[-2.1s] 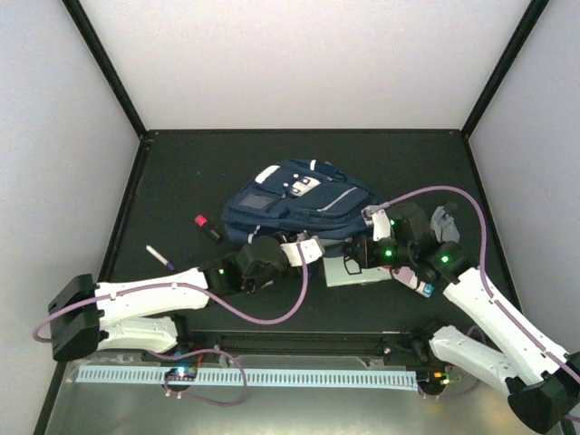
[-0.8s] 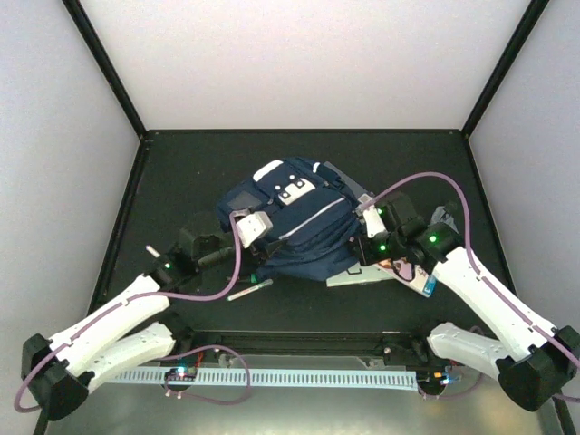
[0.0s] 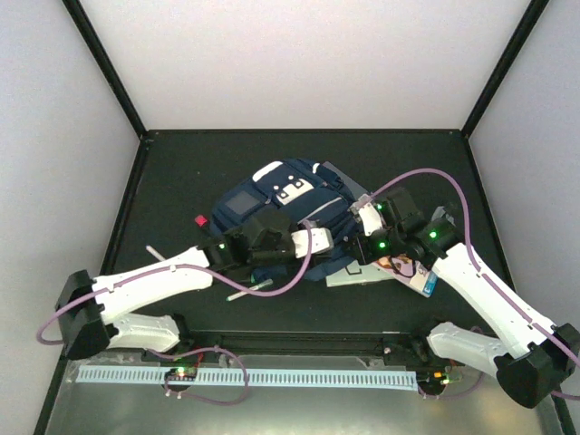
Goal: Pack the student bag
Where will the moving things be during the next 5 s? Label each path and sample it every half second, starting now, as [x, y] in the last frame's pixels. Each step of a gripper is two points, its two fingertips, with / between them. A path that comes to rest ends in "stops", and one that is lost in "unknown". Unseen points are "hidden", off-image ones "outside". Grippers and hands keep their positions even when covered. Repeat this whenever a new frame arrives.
navy blue backpack: [290, 219] [288, 219] [284, 219] [273, 223] [271, 223] [283, 225] [294, 227] [302, 229] [301, 230] [299, 232] [293, 237]
left gripper: [341, 243]/[339, 255] [346, 237]/[347, 240] [337, 241]/[338, 245] [300, 260]/[301, 264] [274, 259]/[275, 264] [274, 242]/[279, 258] [274, 224]/[284, 252] [288, 219]/[295, 250] [323, 230]/[322, 248] [332, 233]/[333, 238] [311, 240]/[312, 244]
right gripper: [345, 239]/[346, 244] [343, 239]/[344, 244] [340, 237]/[341, 241] [335, 235]/[336, 240] [337, 226]/[338, 231] [341, 226]/[342, 231] stops

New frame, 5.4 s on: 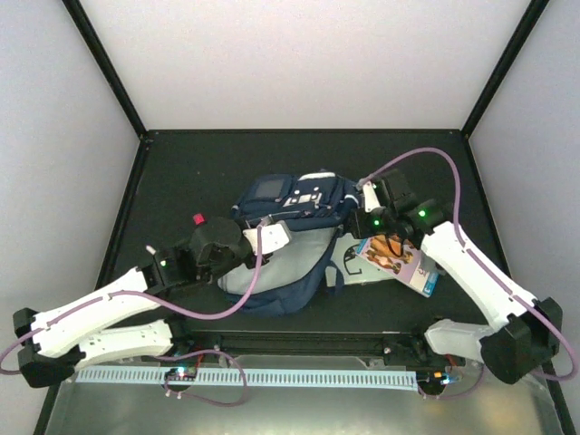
navy blue backpack: [288, 242] [292, 241] [292, 242] [294, 244] [294, 245] [295, 245] [297, 246] [304, 248] [301, 245] [283, 213] [284, 169]
left gripper: [292, 246]/[293, 250] [317, 230]/[318, 235] [318, 231]/[318, 235] [315, 228]/[318, 237] [295, 216]/[306, 243] [280, 255]/[280, 260] [276, 254]/[276, 259] [292, 238]/[293, 243] [294, 221]/[295, 225] [284, 155]/[286, 159] [288, 104]/[290, 108]
right gripper: [345, 222]/[346, 227] [342, 233]/[346, 254] [331, 240]/[350, 263] [325, 231]/[341, 246] [328, 227]/[340, 239] [329, 226]/[338, 235] [322, 231]/[333, 233] [312, 240]/[320, 235] [319, 231]/[330, 232] [336, 234]/[347, 249] [329, 239]/[334, 224]

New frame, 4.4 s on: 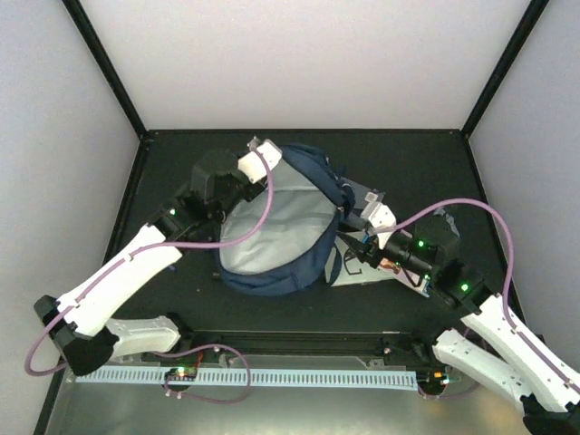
navy blue backpack: [283, 220] [285, 165] [275, 195] [270, 215] [272, 217] [272, 217] [272, 217] [272, 217] [271, 217] [281, 210] [287, 211]
colourful picture book with striped back: [401, 262] [401, 262] [401, 262] [401, 262] [402, 262] [404, 262] [410, 262] [332, 232] [298, 230] [305, 206] [320, 189]
left gripper: [284, 164]/[285, 168] [289, 99]/[291, 103] [281, 138]/[283, 142] [275, 171]/[277, 175] [271, 185]/[273, 188] [267, 188]/[269, 191] [267, 188]/[269, 191] [267, 188]/[269, 191] [266, 177]/[267, 181] [271, 152]/[273, 156] [278, 152]/[279, 155]
right gripper: [337, 233]/[350, 253] [328, 239]/[333, 221] [339, 236]/[343, 242] [347, 235]/[353, 254] [350, 250]/[368, 255] [362, 258]/[374, 250] [375, 248]/[380, 246] [341, 223]/[344, 227] [324, 226]/[325, 230] [334, 211]/[337, 212] [344, 194]/[348, 194]

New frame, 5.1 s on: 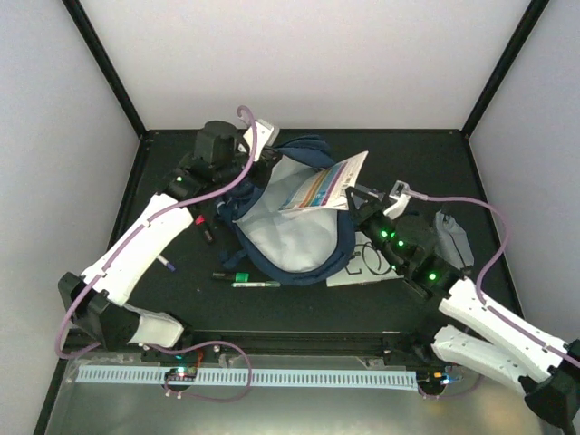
navy blue backpack: [288, 212] [290, 211] [291, 212] [291, 214] [286, 222] [283, 228] [282, 231] [275, 228] [270, 224] [265, 220] [261, 218]
colourful picture book with striped back: [324, 186] [311, 191] [297, 203] [285, 214] [279, 217] [276, 221] [277, 224] [266, 222] hidden hidden hidden
pale green book with black G: [362, 258] [362, 258] [362, 258] [362, 258] [362, 258] [362, 258] [361, 258] [353, 257] [345, 253] [339, 252] [336, 251]
thin white pen: [256, 285] [256, 285] [256, 285] [256, 285] [256, 285] [256, 285] [254, 284] [248, 282] [243, 280] hidden hidden
left gripper: [280, 154]/[281, 158] [284, 155]/[285, 158] [288, 154]/[289, 158] [289, 156]/[290, 159] [275, 164]/[276, 168] [269, 175]/[270, 179] [274, 190]/[275, 194] [264, 204]/[263, 209] [274, 225]/[260, 240] [291, 241]/[291, 271] [314, 253]/[331, 283]
right gripper: [347, 189]/[351, 189] [330, 189]/[333, 195] [315, 195]/[318, 213] [310, 201]/[311, 227] [344, 206]/[344, 226] [372, 215]/[369, 232] [385, 229]/[377, 248] [379, 241]/[366, 257] [364, 248]/[371, 259] [356, 251]/[372, 260] [355, 250]/[370, 259]

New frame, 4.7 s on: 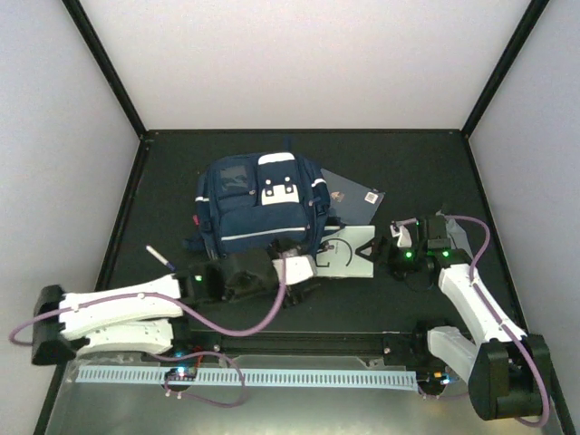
pale green book with black G: [337, 252] [335, 250] [335, 248] [335, 246] [334, 244] [334, 243] [335, 242] [339, 240] [340, 239] [340, 239] [346, 232]
thin white pen: hidden hidden hidden hidden hidden hidden [235, 276] hidden [235, 276] [235, 276] [247, 282]
left gripper: [302, 246]/[319, 285] [325, 260]/[342, 280] [328, 260]/[341, 278] [331, 261]/[340, 276] [332, 260]/[338, 274] [332, 259]/[338, 273] [326, 268]/[342, 266] [303, 259]/[314, 263] [276, 266]/[291, 268] [272, 273]/[290, 266] [282, 246]/[295, 240]
right gripper: [355, 251]/[371, 259] [354, 249]/[370, 258] [355, 245]/[370, 255] [355, 242]/[370, 252] [356, 241]/[369, 250] [355, 245]/[366, 251] [356, 244]/[364, 249] [360, 242]/[365, 247] [361, 242]/[365, 247] [361, 242]/[365, 247] [367, 238]/[371, 242]

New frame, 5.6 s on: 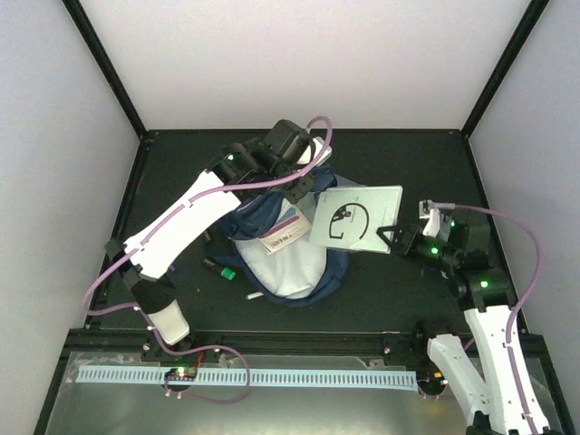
navy blue backpack: [284, 234] [291, 232] [300, 231] [301, 230] [301, 233] [292, 238] [274, 244] stops
colourful picture book with striped back: [278, 225] [284, 228] [289, 230] [292, 231] [286, 235] [277, 238] [256, 241] hidden hidden hidden hidden
pale green book with black G: [356, 218] [346, 224] [327, 218] [306, 218] [300, 221] [296, 227] [279, 238] hidden hidden hidden hidden
dark blue book with white label: [345, 197] [345, 197] [345, 197] [345, 197] [345, 197] [345, 197] [345, 197] [345, 201] [345, 206] [342, 214] [341, 217]
black highlighter with green cap: [219, 269] [219, 269] [219, 269] [219, 269] [219, 269] [215, 269] [200, 266] stops
thin white pen: [269, 291] [269, 289] [268, 287] [268, 287] [267, 288] [256, 291] [221, 295] stops
left gripper: [298, 198]/[303, 195] [307, 194]/[312, 192] [310, 190]/[314, 188] [306, 187]/[311, 185] [292, 189]/[297, 188] [274, 203]/[279, 201] [259, 226]/[265, 224] [265, 237]/[279, 232] [272, 248]/[293, 239] [275, 253]/[301, 243] [276, 255]/[302, 245]
right gripper: [377, 230]/[382, 235] [370, 235]/[374, 239] [346, 225]/[350, 229] [320, 209]/[324, 214] [322, 197]/[330, 220] [351, 201]/[354, 221] [354, 182]/[351, 199] [353, 181]/[349, 198] [351, 181]/[348, 197] [355, 199]/[350, 217] [355, 216]/[352, 236]

